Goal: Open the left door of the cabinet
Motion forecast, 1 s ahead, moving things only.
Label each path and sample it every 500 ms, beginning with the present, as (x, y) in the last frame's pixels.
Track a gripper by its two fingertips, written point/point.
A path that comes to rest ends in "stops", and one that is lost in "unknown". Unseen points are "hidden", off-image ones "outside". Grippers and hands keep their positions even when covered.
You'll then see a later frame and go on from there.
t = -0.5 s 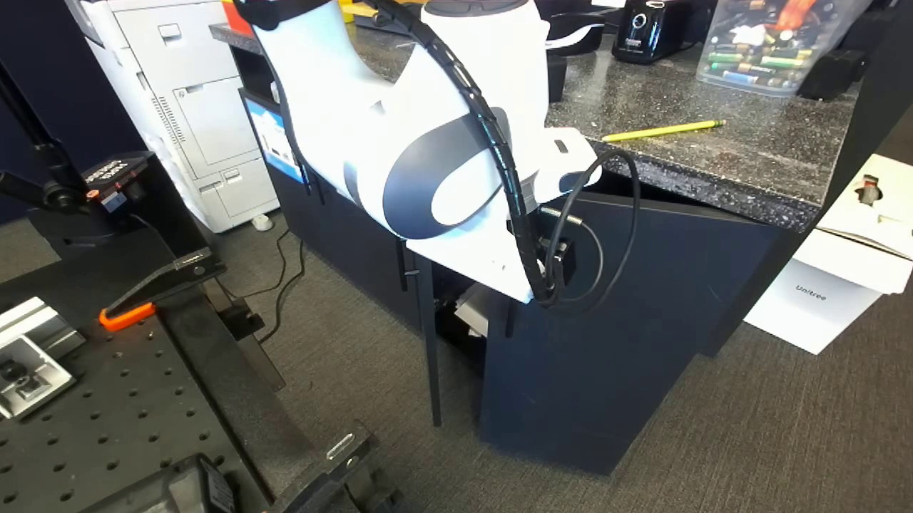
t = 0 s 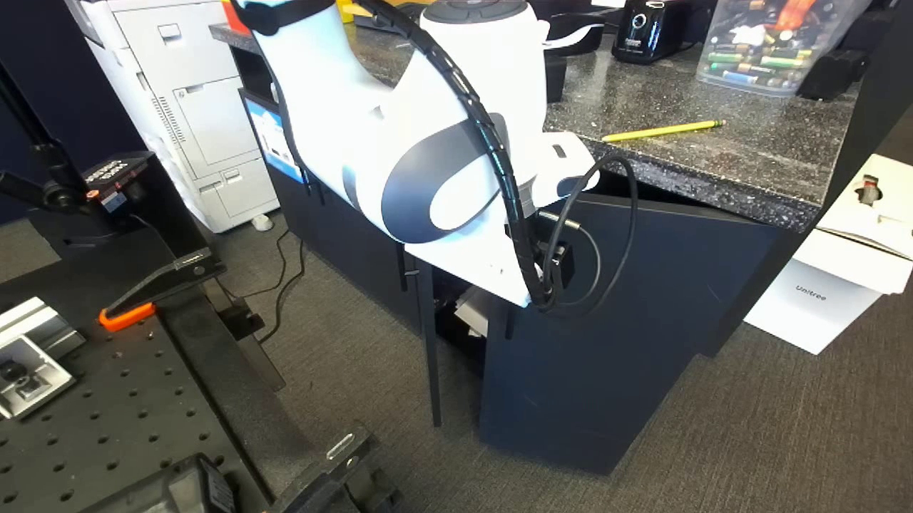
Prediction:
robot gripper: (449, 288)/(459, 292) (437, 275)/(447, 279) (334, 150)/(345, 155)

